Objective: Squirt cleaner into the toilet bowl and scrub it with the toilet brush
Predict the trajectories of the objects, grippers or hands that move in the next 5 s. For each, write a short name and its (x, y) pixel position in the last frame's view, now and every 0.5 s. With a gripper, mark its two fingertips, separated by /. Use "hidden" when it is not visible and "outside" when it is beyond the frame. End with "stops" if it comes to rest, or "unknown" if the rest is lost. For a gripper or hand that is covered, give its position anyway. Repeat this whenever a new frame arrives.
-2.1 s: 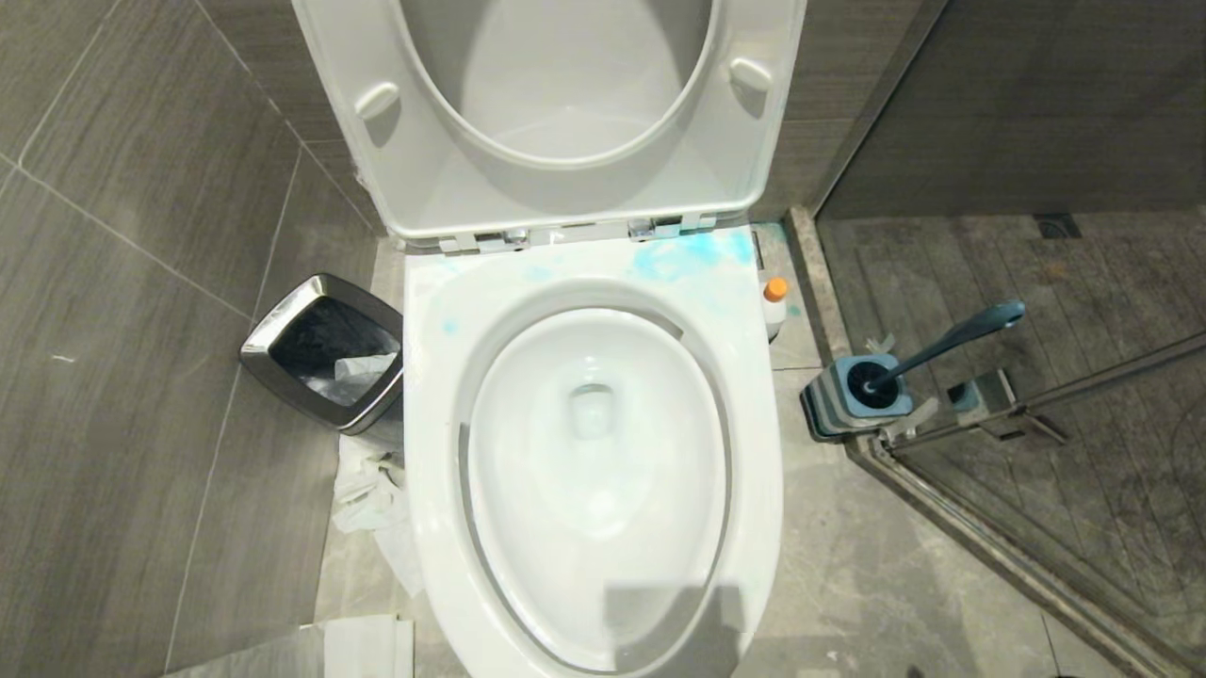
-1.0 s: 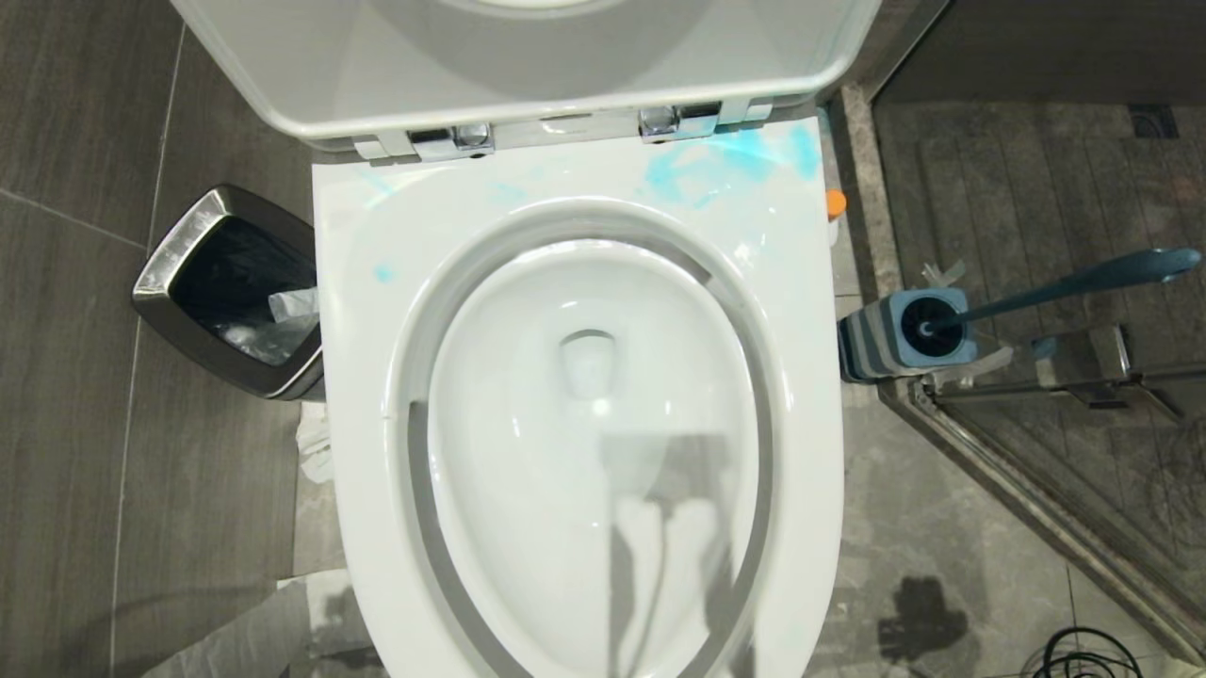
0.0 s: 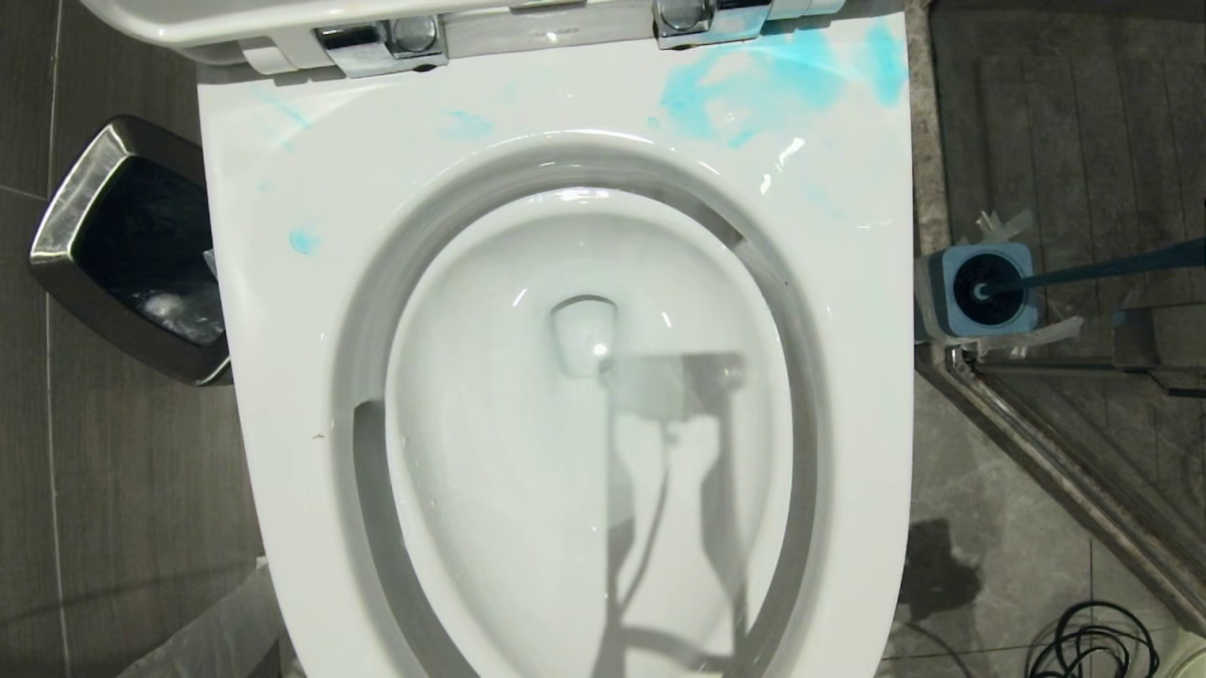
robot's right gripper: outside outside outside outside outside outside outside (1192, 569)/(1194, 569) outside (1175, 553)/(1178, 552) (1089, 495)/(1091, 495)

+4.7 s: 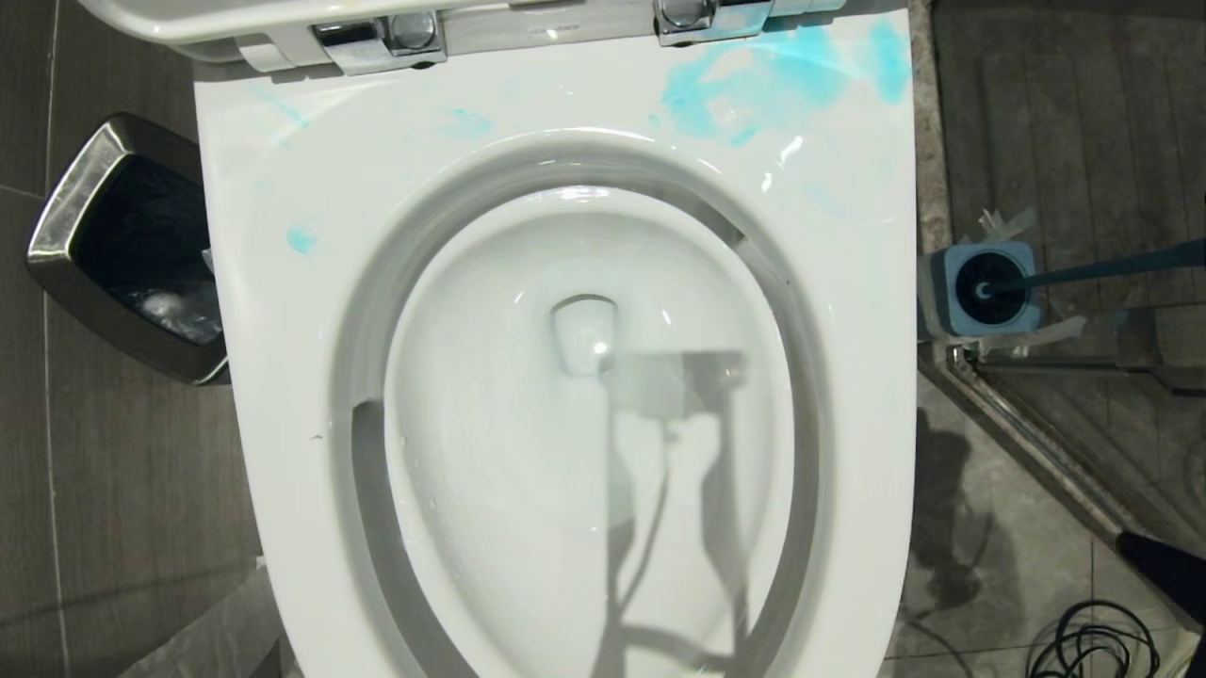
robot's right gripper: (1129, 547)/(1131, 546) (1089, 466)/(1091, 465) (982, 415)/(984, 414) (925, 337)/(926, 336) (903, 315)/(904, 315) (882, 314)/(889, 312) (831, 306)/(885, 288) (812, 265)/(885, 240) (799, 244)/(879, 216) (784, 216)/(868, 188) (775, 199)/(860, 169)

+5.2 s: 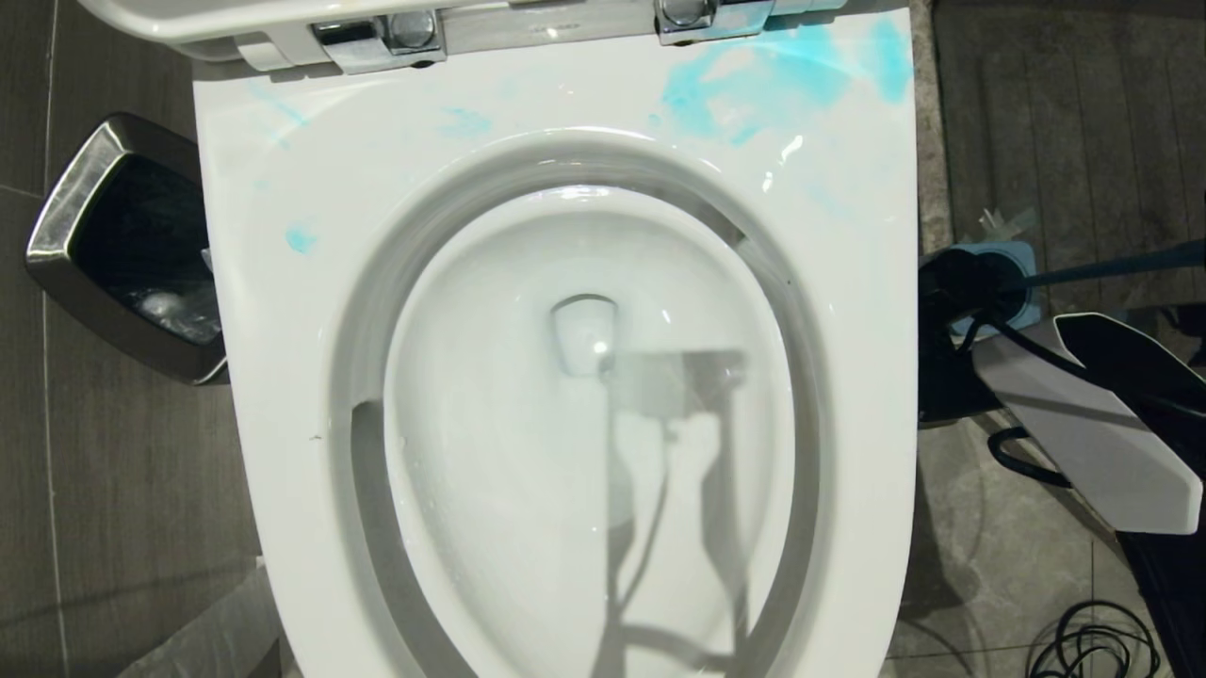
white cleaner bottle with orange cap: hidden hidden hidden hidden (893, 143) (931, 93) (1022, 33) (1140, 44) (1204, 107) (1204, 119) (1204, 146)
robot's right gripper: (771, 199)/(856, 168) (771, 186)/(858, 155) (782, 181)/(849, 157) (799, 164)/(843, 149) (821, 128)/(869, 112) (887, 41)/(946, 23) outside outside outside outside outside

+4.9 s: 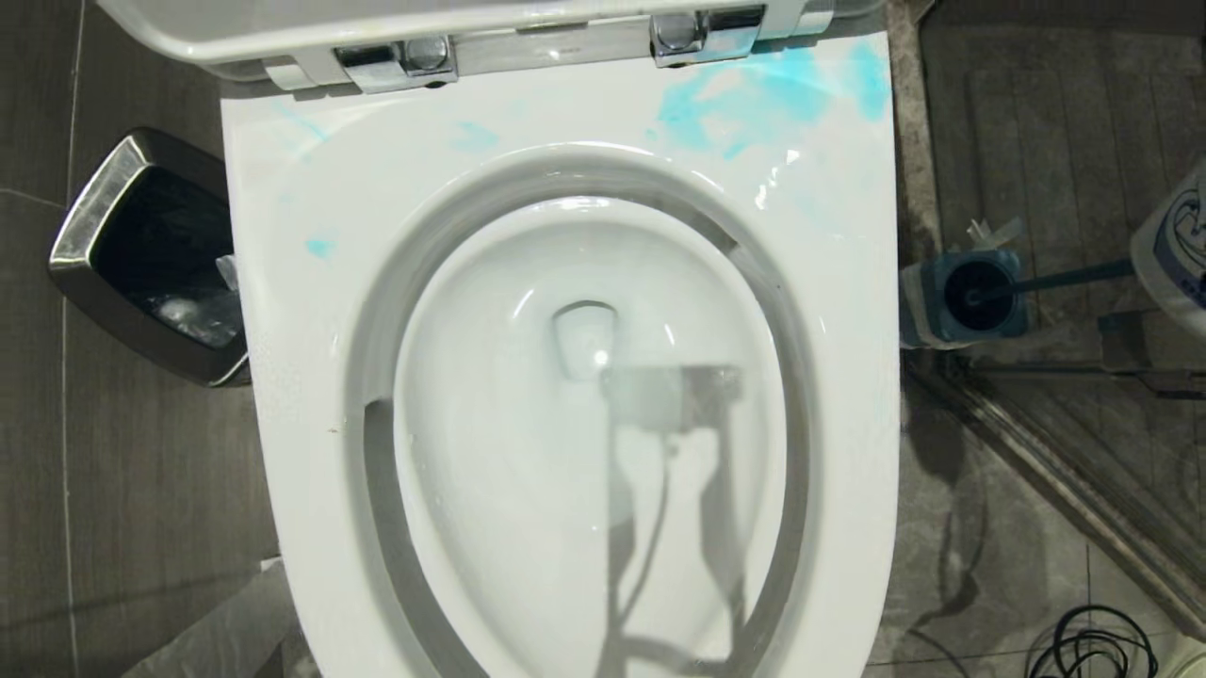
white cleaner bottle with orange cap: (1204, 147) (1199, 143) (1172, 70) (1106, 49) (972, 98) (846, 139) (779, 165) (747, 173) (739, 181) (739, 163) (732, 155)
robot's right gripper: outside outside outside outside (929, 39)/outside (783, 137)/(842, 68) (738, 179)/(762, 107) (724, 200)/(721, 130) (716, 216)/(690, 155) (719, 204)/(689, 144) (720, 193)/(680, 140)

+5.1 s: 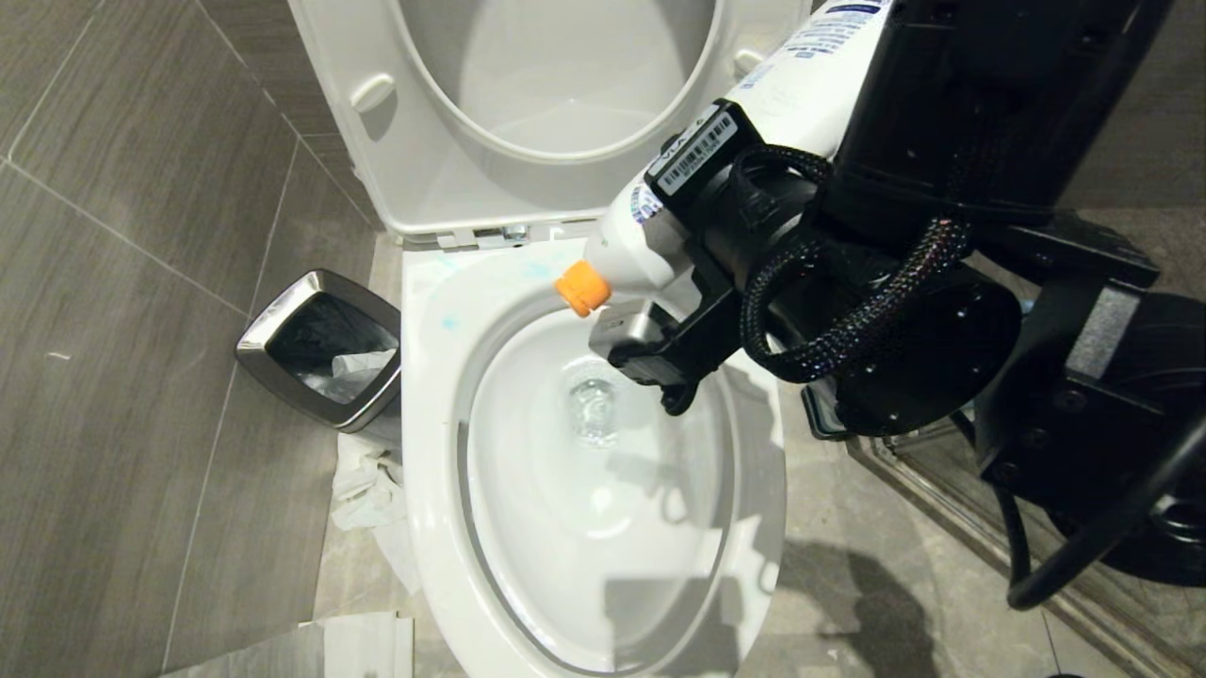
white cleaner bottle with orange cap: (731, 154) (728, 154) (735, 149) (747, 128) (761, 128) (798, 18) (850, 1) (898, 15) (967, 41) (1036, 66) (993, 142)
robot's right gripper: (719, 193)/(678, 140) (716, 191)/(674, 139) (721, 192)/(679, 141) (723, 168)/(689, 106) (724, 157)/(727, 78) (737, 31)/outside outside outside outside outside (976, 86)/(1045, 78)

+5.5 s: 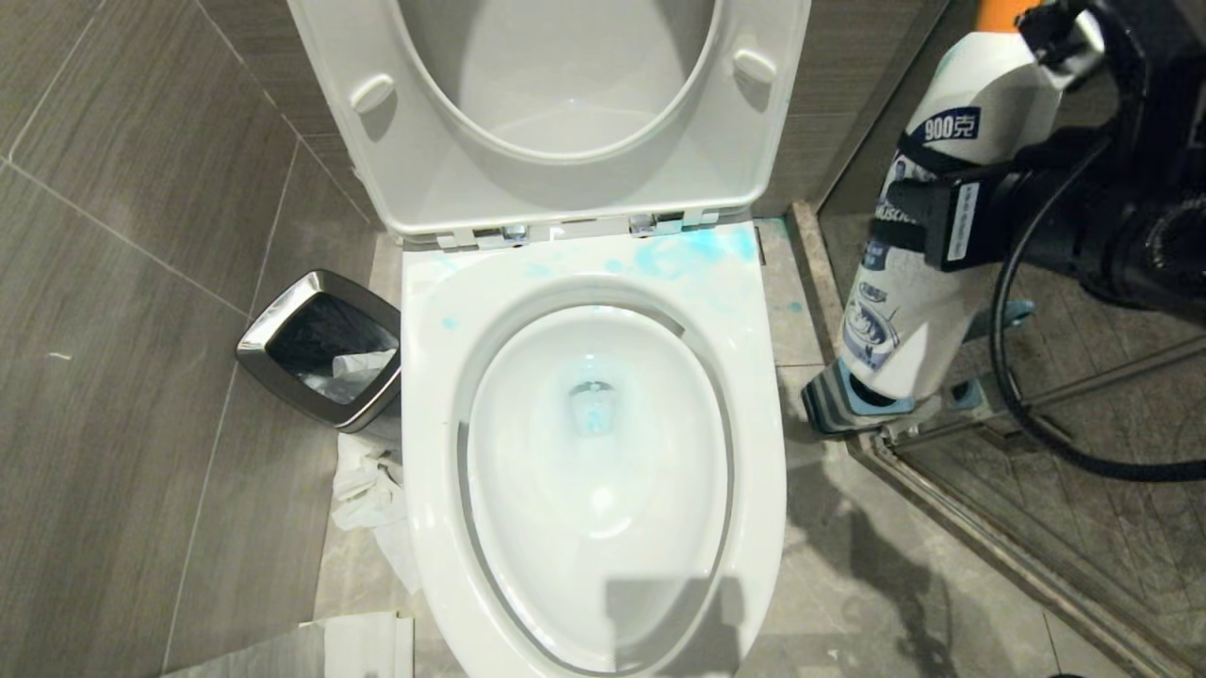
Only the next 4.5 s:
white cleaner bottle with orange cap: (946, 217) (873, 218) (829, 235) (836, 223) (831, 230) (826, 248) (824, 260) (824, 264) (819, 260) (816, 232)
robot's right gripper: (903, 184)/(965, 171) (837, 199)/(890, 188) (807, 217)/(852, 205) (814, 207)/(858, 198) (812, 212)/(853, 205) (812, 228)/(851, 222) (810, 241)/(848, 235) (812, 249)/(849, 243) (805, 245)/(841, 239) (796, 217)/(832, 211)

